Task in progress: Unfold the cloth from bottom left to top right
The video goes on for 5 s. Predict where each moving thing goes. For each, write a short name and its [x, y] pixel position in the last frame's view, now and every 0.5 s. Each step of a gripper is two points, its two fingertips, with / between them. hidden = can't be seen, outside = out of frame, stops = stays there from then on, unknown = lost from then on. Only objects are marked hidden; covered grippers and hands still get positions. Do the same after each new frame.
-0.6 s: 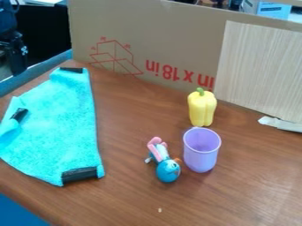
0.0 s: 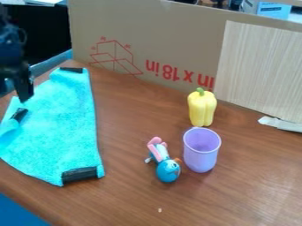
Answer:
turquoise cloth with black tape: [55, 129] [55, 129] [55, 129] [55, 129] [57, 129] [61, 129] [68, 125] [76, 118] [85, 116] [97, 120] [101, 122]
black robot gripper: [25, 101]/[1, 96] [24, 110]/[3, 104] [23, 119]/[4, 112] [23, 121]/[10, 119] [32, 112]/[26, 114] [58, 93]/[52, 95] [96, 87]/[90, 88] [135, 91]/[129, 93] [160, 92]/[154, 92] [179, 92]/[174, 93] [191, 91]/[177, 93]

